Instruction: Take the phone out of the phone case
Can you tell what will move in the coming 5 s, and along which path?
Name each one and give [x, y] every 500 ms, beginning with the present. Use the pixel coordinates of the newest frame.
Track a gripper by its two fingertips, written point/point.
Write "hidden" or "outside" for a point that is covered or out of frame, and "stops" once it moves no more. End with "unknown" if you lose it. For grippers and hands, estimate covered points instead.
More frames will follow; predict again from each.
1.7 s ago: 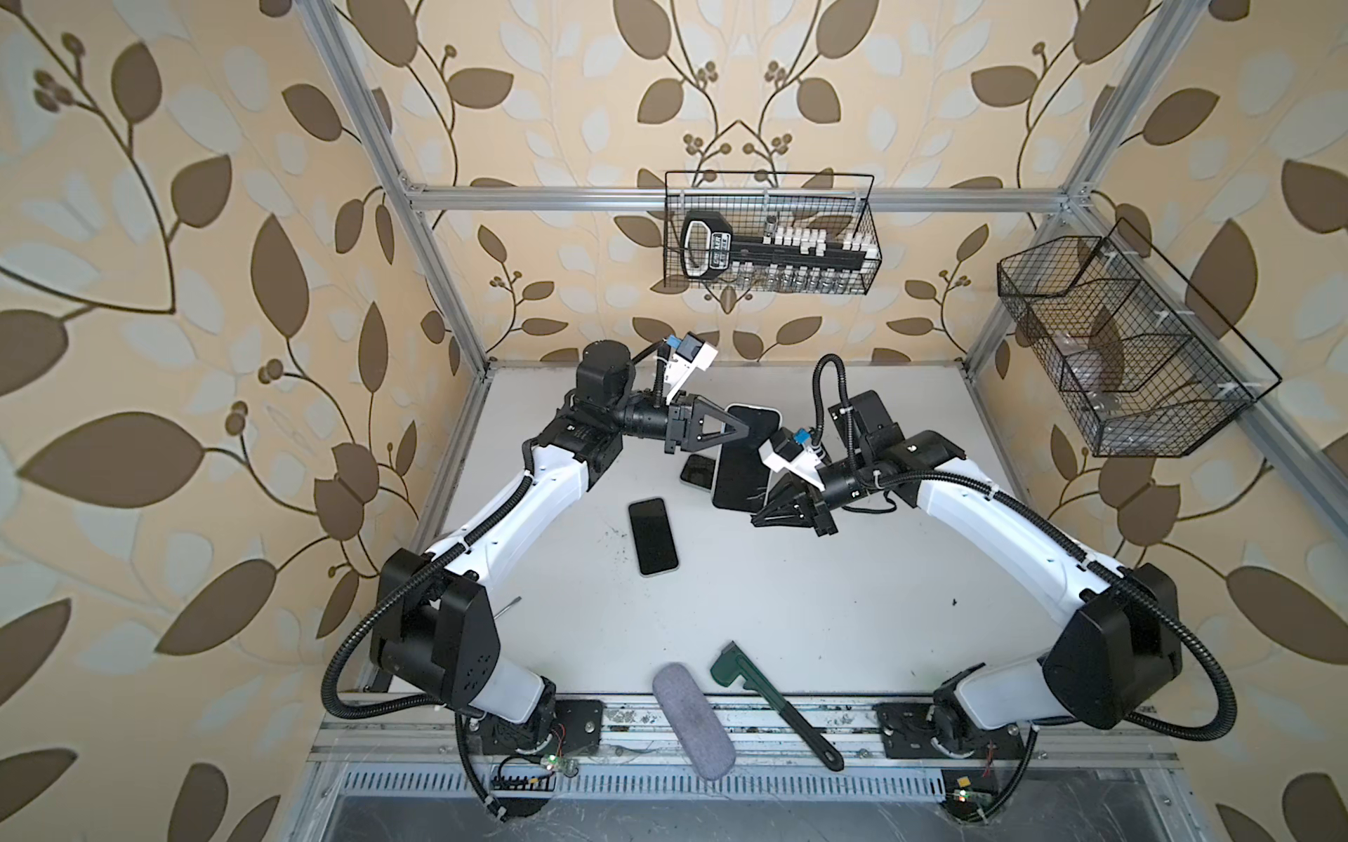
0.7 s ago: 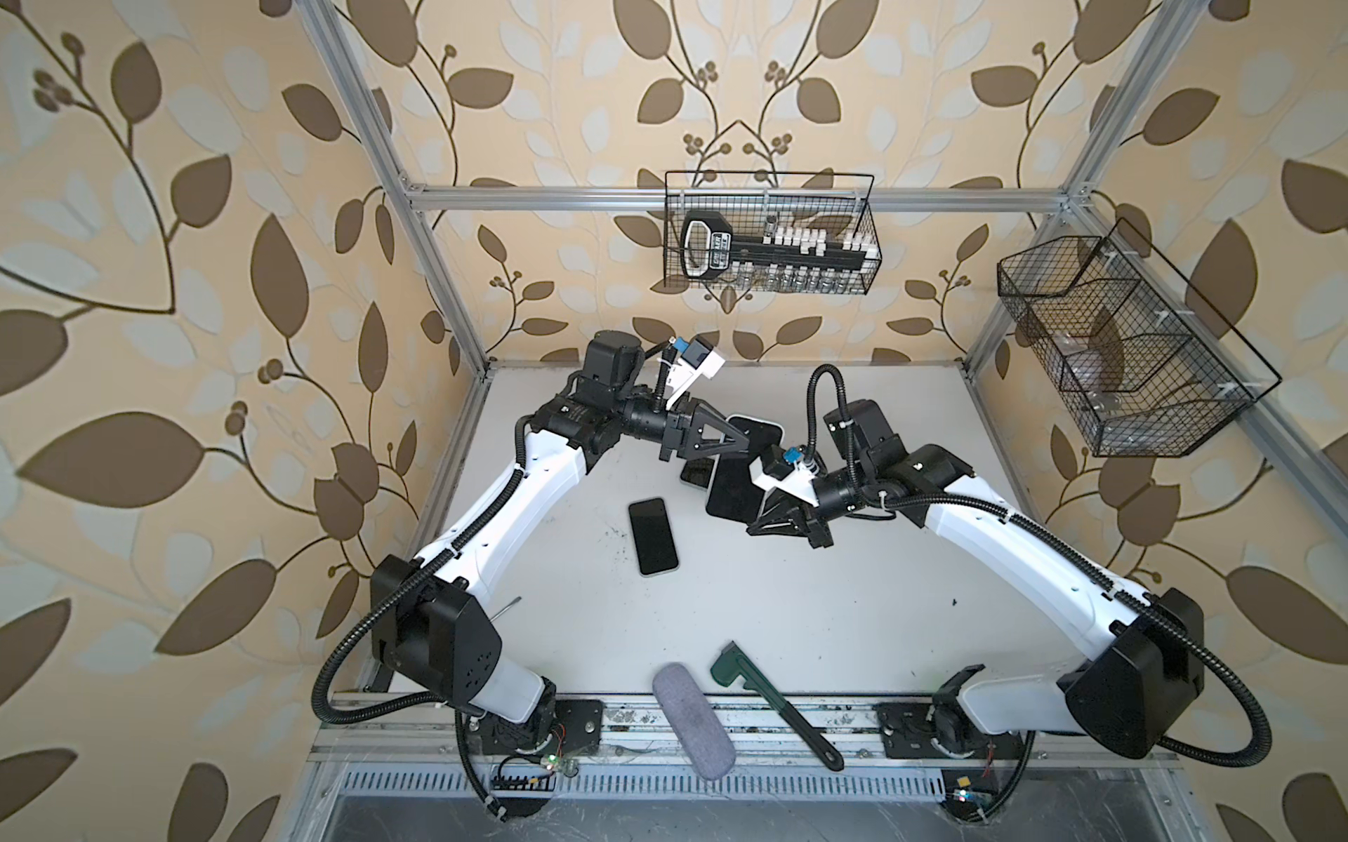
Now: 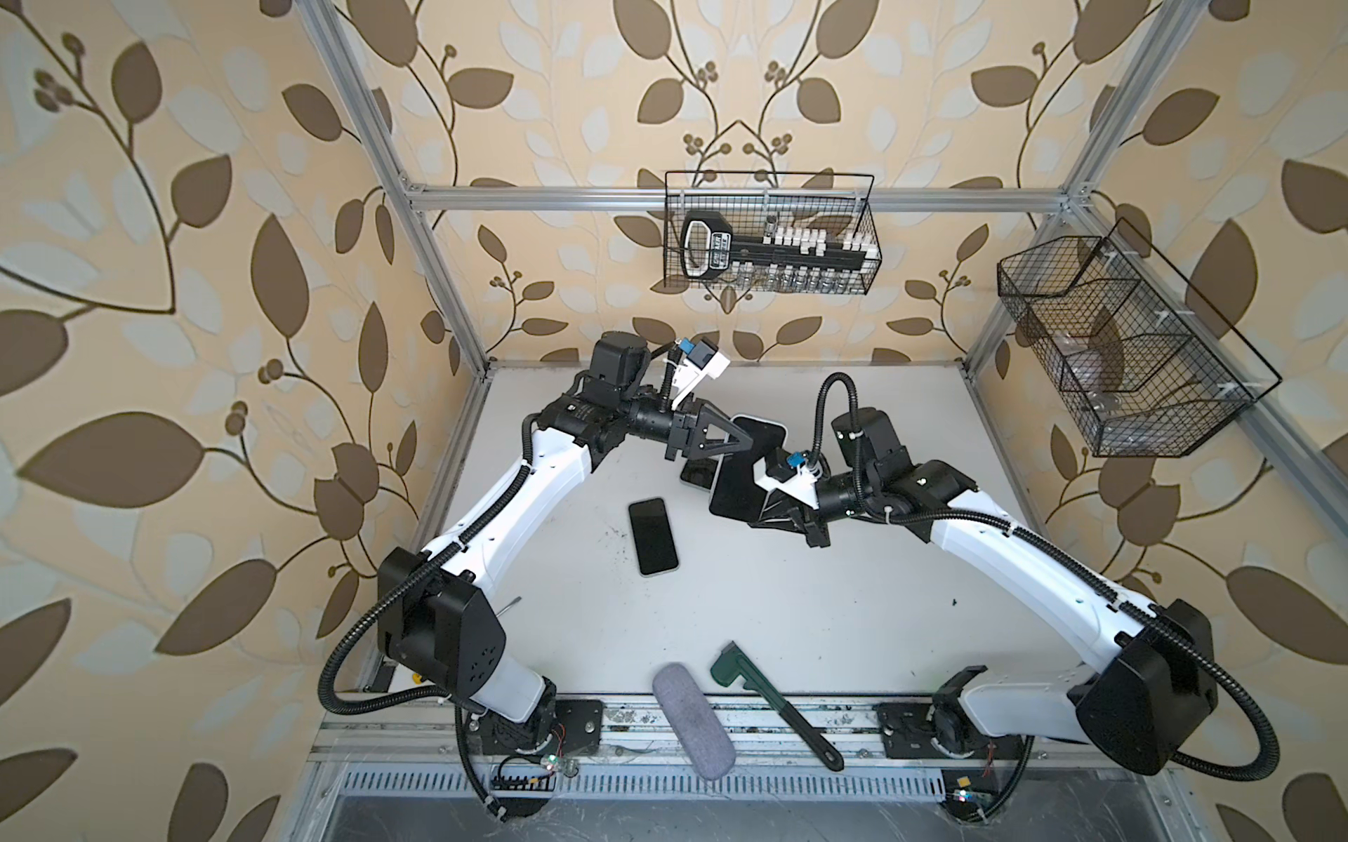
black smartphone: [748, 469] [759, 473] [746, 445] [708, 433] [710, 421] [712, 415] stops
light blue phone case: [748, 469] [759, 473] [746, 445] [708, 433] [710, 421] [712, 415] stops
robot's left gripper: [754, 443]/[753, 445] [764, 443]/[764, 445] [742, 398]/[744, 397] [688, 414]/[691, 411] [689, 405]/[690, 401] [690, 401]/[691, 398] stops
robot's right gripper: [750, 520]/[750, 516] [766, 492]/[767, 481] [782, 474]/[800, 448] [797, 449]/[817, 451] [771, 462]/[784, 469] [756, 458]/[764, 466] [749, 459]/[756, 466] stops

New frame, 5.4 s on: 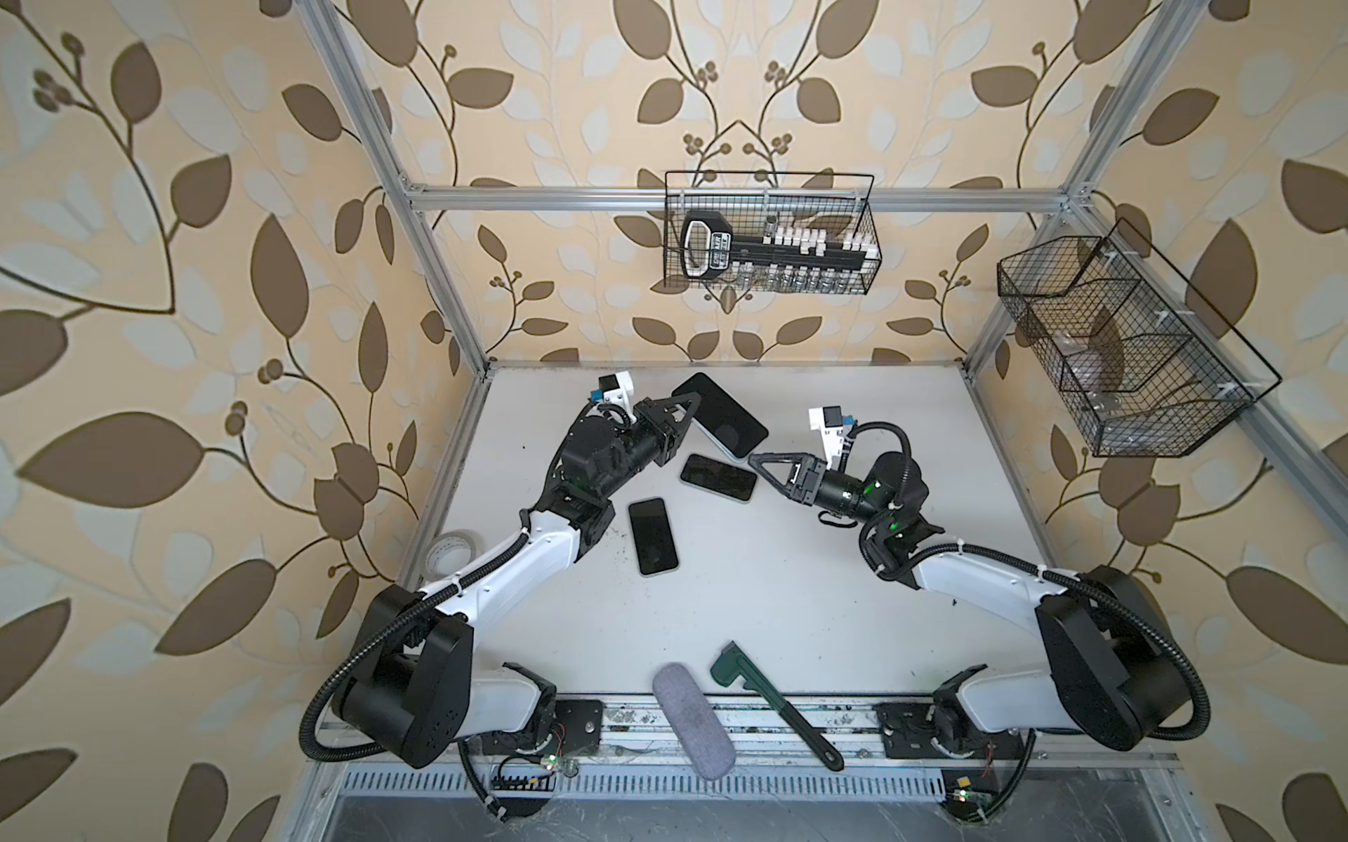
black smartphone: [720, 415] [720, 415] [720, 415] [721, 414] [722, 413] [722, 413] [724, 413] [725, 413] [737, 415] [746, 417] [752, 417]
light blue phone case: [720, 417] [720, 417] [720, 417] [721, 416] [722, 415] [722, 415] [724, 415] [725, 415] [737, 417] [746, 419] [752, 419]
robot's left gripper: [698, 400]/[699, 397] [698, 400]/[699, 397] [698, 400]/[699, 397] [698, 398]/[699, 394] [699, 396]/[699, 393] [701, 397]/[702, 395] [703, 398]/[704, 395] [704, 397]/[705, 394] [716, 399]/[716, 396] [724, 398]/[725, 395] [732, 398]/[732, 395]
robot's right gripper: [751, 459]/[754, 462] [755, 461]/[759, 465] [755, 462]/[760, 466] [756, 461]/[760, 464] [755, 460]/[759, 463] [756, 457]/[759, 459] [757, 454]/[759, 456] [756, 453]/[757, 457] [769, 433]/[766, 439] stops

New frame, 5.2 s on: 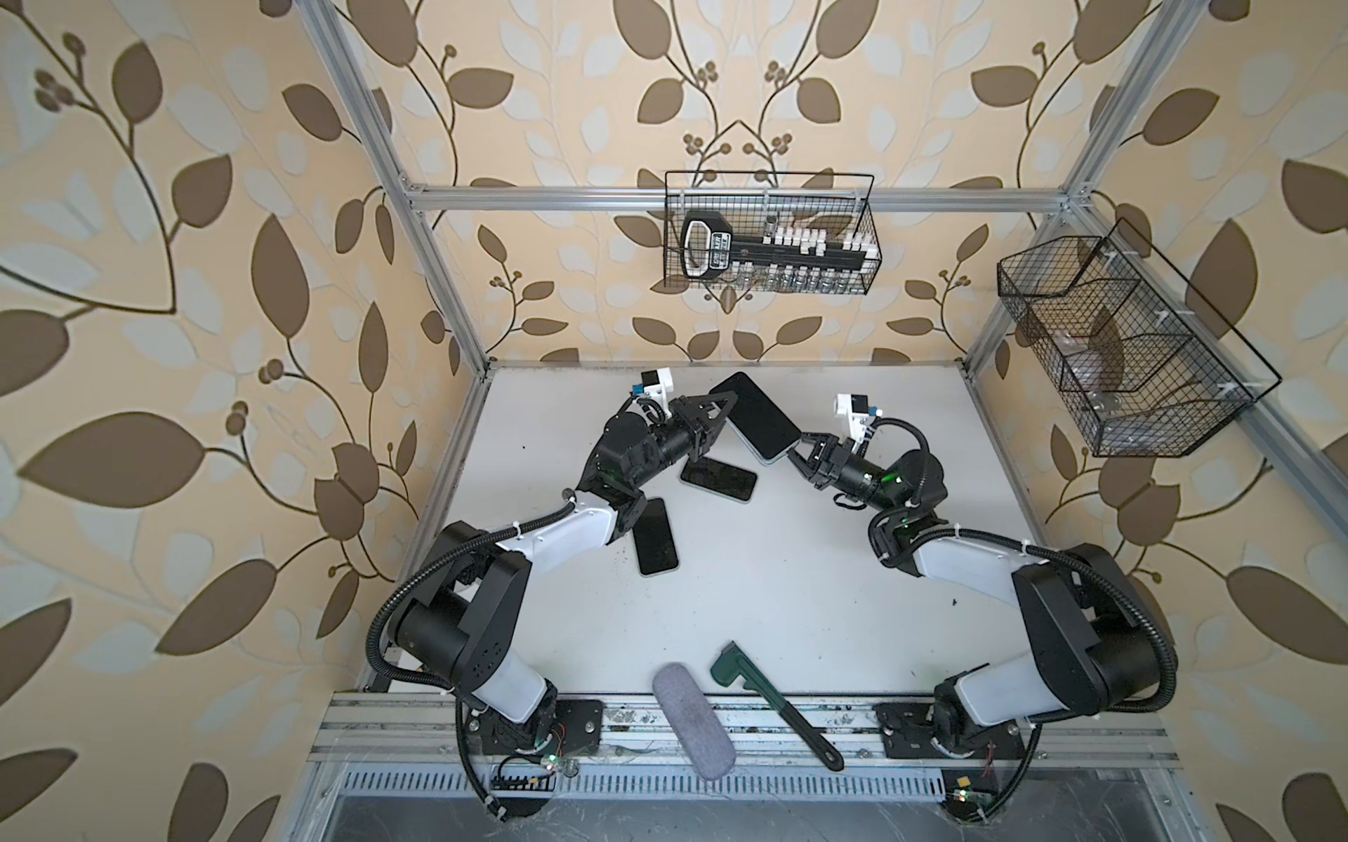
robot's left gripper: [733, 400]/[733, 395] [731, 409]/[734, 395] [727, 410]/[732, 384] [712, 420]/[719, 384] [718, 444]/[724, 400] [731, 448]/[735, 401] [753, 463]/[760, 415] [757, 454]/[763, 406] [758, 455]/[764, 409] [757, 452]/[763, 422] [760, 445]/[762, 437]

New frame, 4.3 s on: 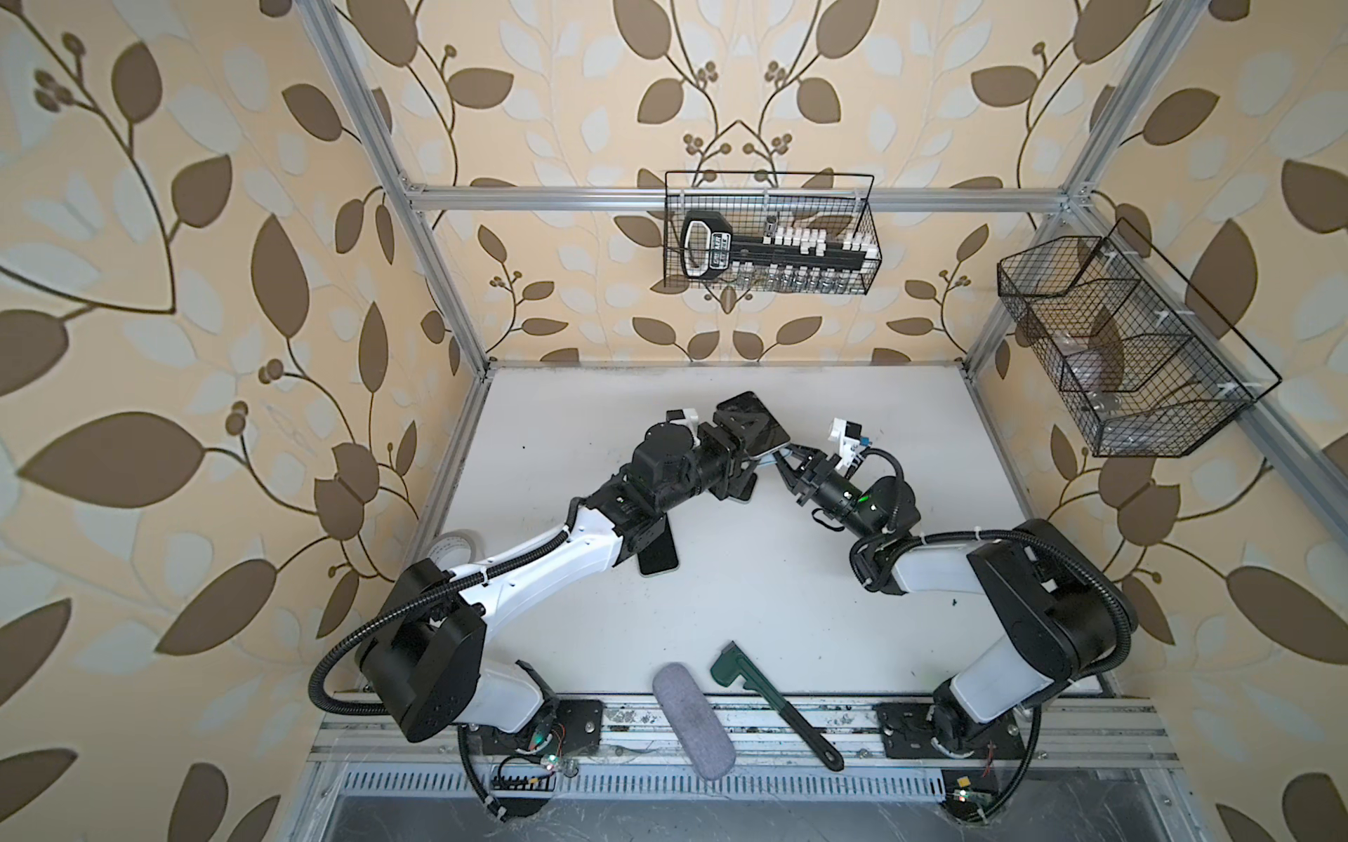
black smartphone: [752, 423] [756, 423] [759, 422] [765, 416] [775, 402] [775, 389] [794, 404] [790, 413] [792, 419] [795, 426] [805, 461]
light blue phone case: [752, 427] [754, 429] [758, 429] [764, 430] [775, 432] [788, 436] [840, 442] [868, 467] [872, 471] stops
robot's left gripper: [757, 453]/[764, 417] [760, 448]/[763, 433] [762, 441]/[763, 437] [771, 434]/[771, 430] [776, 423]/[777, 420] [778, 413]/[778, 410] [794, 424]/[795, 421] [792, 433]/[793, 430] [796, 436]/[797, 433] [797, 440]/[798, 437] [802, 479]/[804, 476]
robot's right gripper: [770, 443]/[769, 445] [771, 444]/[771, 445] [771, 444]/[770, 446] [779, 444]/[779, 446] [790, 447]/[791, 449] [799, 449]/[800, 450] [849, 459]/[850, 461] [877, 480]/[879, 483] [890, 486]/[894, 492] [903, 479]/[919, 504] [917, 465]/[945, 494]

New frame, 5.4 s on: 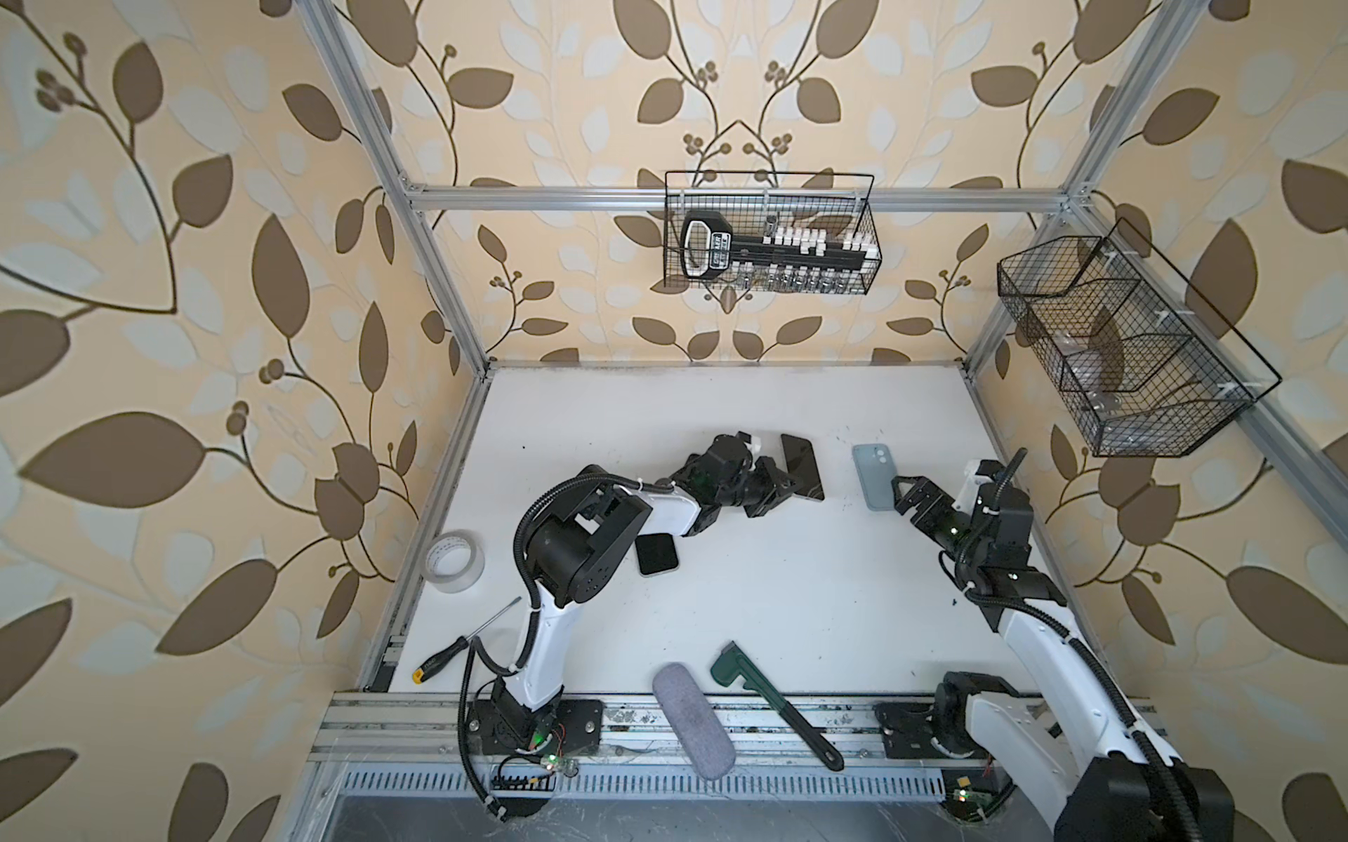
robot's left gripper: [801, 486]/[803, 484] [797, 496]/[799, 494] [792, 501]/[796, 497] [777, 504]/[798, 488] [749, 500]/[787, 476] [646, 453]/[683, 422] [598, 458]/[633, 424] stops
robot's right gripper: [896, 481]/[933, 509] [892, 500]/[930, 528] [892, 507]/[930, 535] [889, 509]/[927, 534] [861, 488]/[903, 501] [775, 467]/[818, 454] [711, 474]/[746, 446] [715, 490]/[747, 460] [718, 494]/[748, 466] stops

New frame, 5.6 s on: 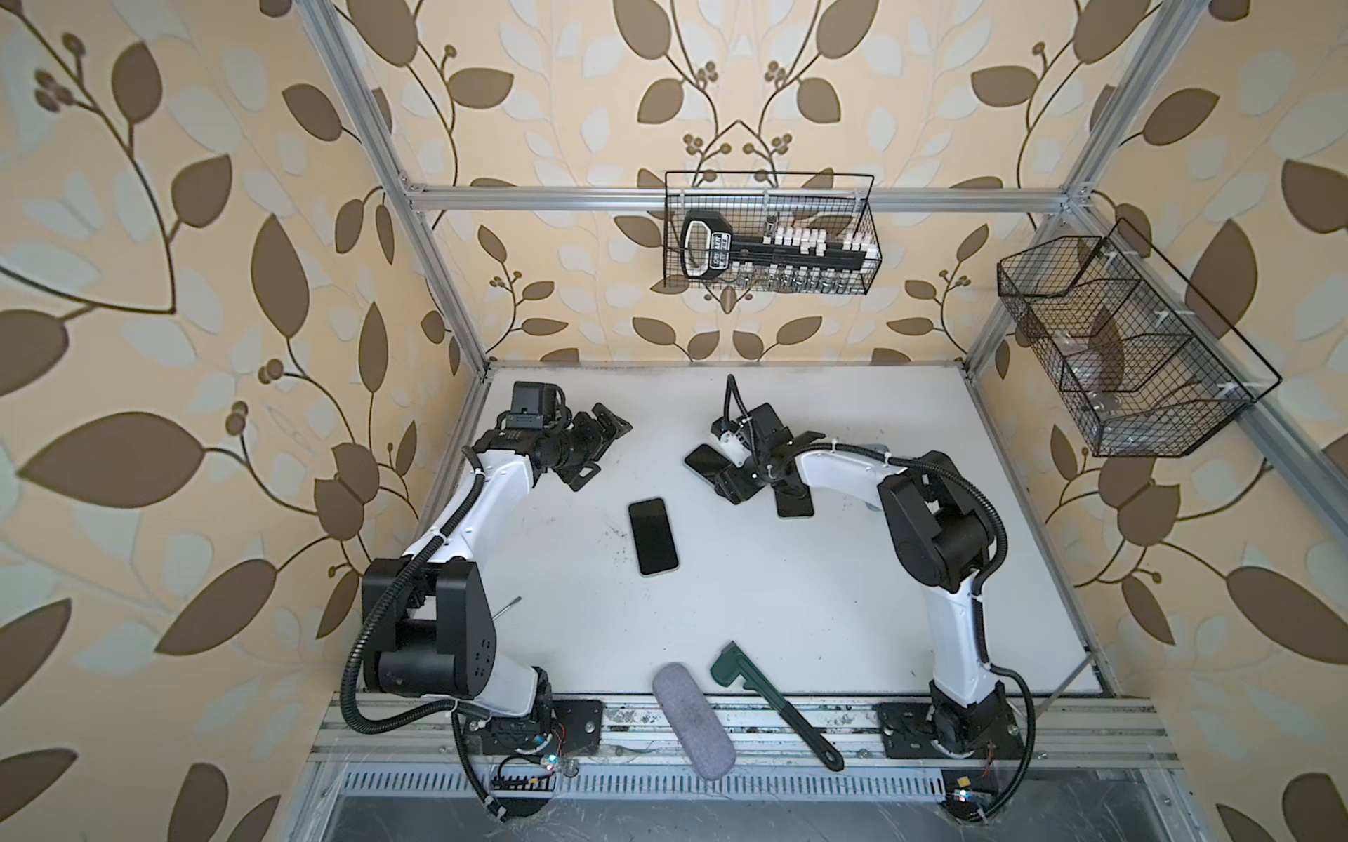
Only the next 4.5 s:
robot's left gripper: [600, 466]/[629, 427] [602, 466]/[631, 427] [606, 471]/[633, 431] [667, 493]/[694, 458] [683, 497]/[710, 463] [683, 496]/[710, 462] [679, 482]/[707, 449] [656, 476]/[682, 440] stops
robot's right gripper: [719, 490]/[744, 471] [720, 493]/[748, 473] [720, 492]/[745, 474] [724, 497]/[749, 481] [728, 496]/[753, 482] [724, 506]/[747, 491] [708, 516]/[746, 498] [711, 515]/[750, 499] [713, 508]/[744, 495] [717, 504]/[747, 492]

